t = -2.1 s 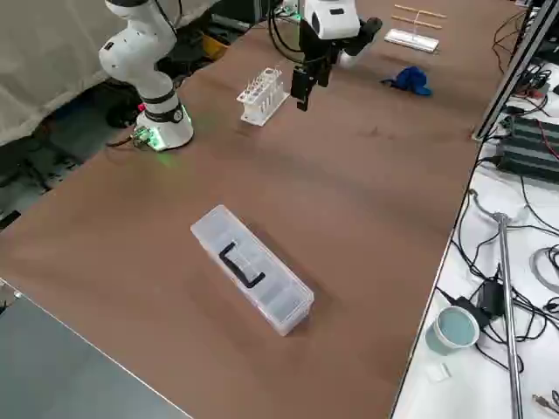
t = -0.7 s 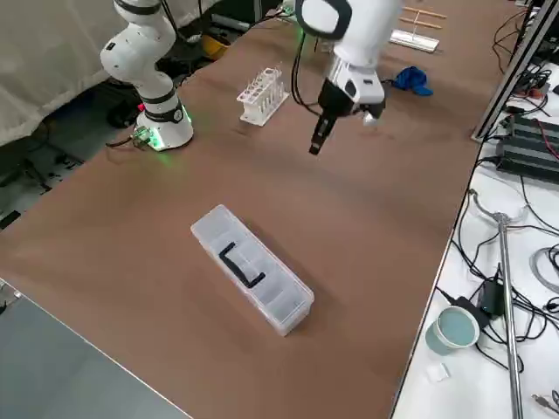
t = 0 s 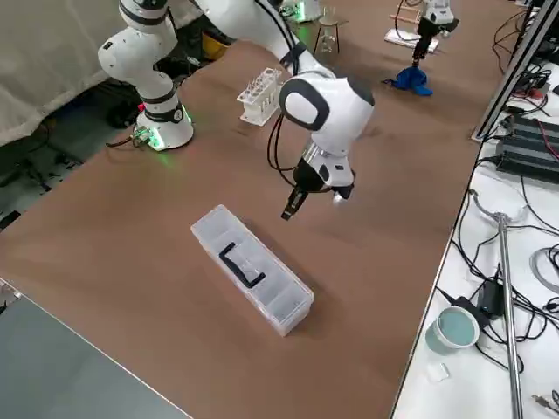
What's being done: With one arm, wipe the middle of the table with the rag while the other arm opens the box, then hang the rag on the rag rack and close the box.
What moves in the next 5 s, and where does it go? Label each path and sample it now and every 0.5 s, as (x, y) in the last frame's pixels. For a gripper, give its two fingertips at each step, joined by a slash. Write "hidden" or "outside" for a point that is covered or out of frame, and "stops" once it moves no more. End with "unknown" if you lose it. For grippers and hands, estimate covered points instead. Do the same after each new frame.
blue rag: (410, 81) (409, 83) (408, 81) (404, 65) (398, 59) (385, 87) (385, 105) (390, 115) (372, 119) (353, 123) (359, 120)
clear plastic box with hinged lid: (252, 270) (252, 270) (252, 270) (249, 270) (245, 272) (236, 282) (233, 285) stops
robot's left gripper: (416, 63)/(423, 55) (417, 80)/(422, 73) (419, 79)/(420, 78) (428, 66)/(428, 66) (409, 37)/(409, 37) (383, 75)/(383, 75) (393, 95)/(393, 95) (410, 101)/(410, 101) (404, 106)/(404, 106) (359, 115)/(360, 115) (352, 116)/(352, 116)
robot's right gripper: (286, 217)/(286, 217) (275, 240)/(275, 239) (262, 245)/(262, 245) (248, 230)/(248, 230) (198, 247)/(198, 247) (184, 252)/(185, 251) (266, 149)/(282, 135) (305, 103)/(326, 81) (299, 96)/(319, 74) (296, 92)/(317, 69) (294, 92)/(315, 70)

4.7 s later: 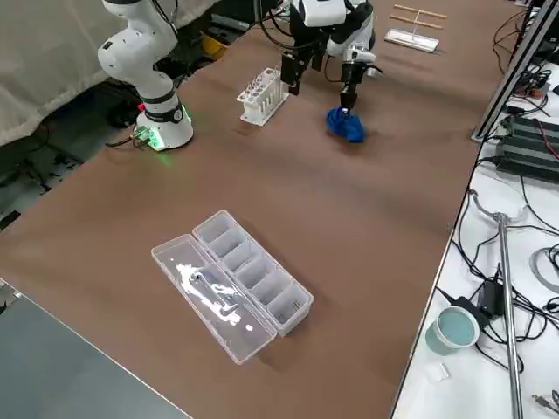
blue rag: (346, 125) (368, 117) (390, 109) (405, 66) (419, 23) (425, 6) (425, 9) (426, 11) (426, 12) (425, 14) (424, 19)
robot's left gripper: (347, 116)/(347, 116) (374, 114)/(374, 114) (406, 97)/(406, 97) (421, 47)/(421, 46) (433, 1)/(433, 1) outside outside outside (435, 2)/outside stops
robot's right gripper: (295, 92)/(316, 69) (293, 90)/(314, 68) (292, 91)/(314, 69) (292, 92)/(313, 70) (292, 93)/(313, 71) (292, 93)/(313, 71) (292, 93)/(313, 71) (291, 93)/(312, 72) (291, 94)/(312, 73) (294, 95)/(308, 81) (272, 112)/(273, 112)

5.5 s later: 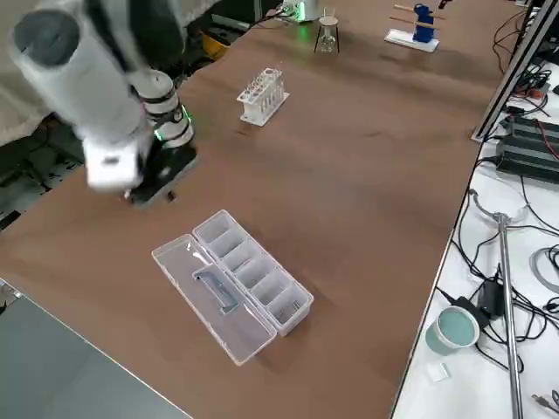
clear plastic box with hinged lid: (233, 285) (233, 285) (233, 285) (235, 284) (242, 276) (249, 268) stops
robot's left gripper: (443, 4)/outside outside outside outside outside outside outside stops
robot's right gripper: (170, 197)/(170, 197) (174, 203)/(174, 203) (141, 224)/(141, 224) (143, 293)/(144, 293) (169, 282)/(169, 281) (213, 245)/(213, 244) (273, 244)/(273, 244) (274, 247)/(274, 246) (286, 231)/(286, 231) (315, 144)/(316, 142) (324, 100)/(336, 81)

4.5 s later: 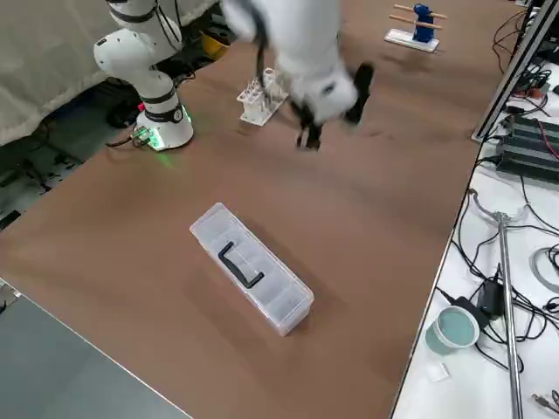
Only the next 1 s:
robot's right gripper: (315, 144)/(316, 142) (324, 100)/(336, 81) (296, 81)/(315, 59)

